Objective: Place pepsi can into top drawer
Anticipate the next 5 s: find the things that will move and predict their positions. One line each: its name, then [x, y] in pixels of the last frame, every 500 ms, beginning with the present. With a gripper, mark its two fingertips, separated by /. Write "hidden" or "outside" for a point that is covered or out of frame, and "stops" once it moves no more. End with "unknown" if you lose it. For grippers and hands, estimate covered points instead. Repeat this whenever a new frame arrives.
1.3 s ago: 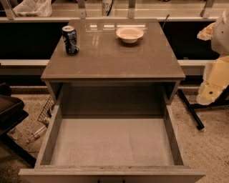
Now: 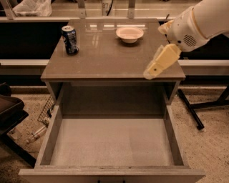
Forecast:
robot gripper: [146, 76]/[159, 29] [123, 61]/[143, 21] [113, 49]/[138, 12] [104, 45]/[128, 10] [94, 41]/[119, 8] [82, 37]/[108, 7] [72, 36]/[100, 10] [62, 38]/[89, 15] [55, 42]/[80, 20] [57, 41]/[72, 28] [59, 38]/[70, 29]

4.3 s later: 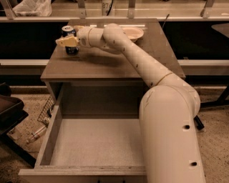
blue pepsi can: [70, 40] [70, 39] [70, 37] [71, 34] [74, 29] [89, 54] [105, 70] [111, 81] [100, 100] [89, 116] [85, 119]
robot gripper: [57, 42]/[73, 28] [58, 39]/[71, 29] [59, 36]/[70, 27] [60, 32]/[71, 23] [62, 28]/[74, 17] [77, 55]/[89, 40] [94, 72]/[104, 56] [99, 84]/[110, 66] [89, 102]/[99, 86] [79, 120]/[88, 103] [76, 124]/[83, 107]

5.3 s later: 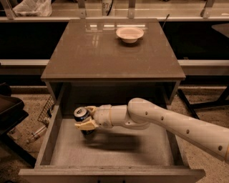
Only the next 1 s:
robot gripper: [75, 125]/[82, 109] [74, 126]/[81, 109] [71, 130]/[78, 109]

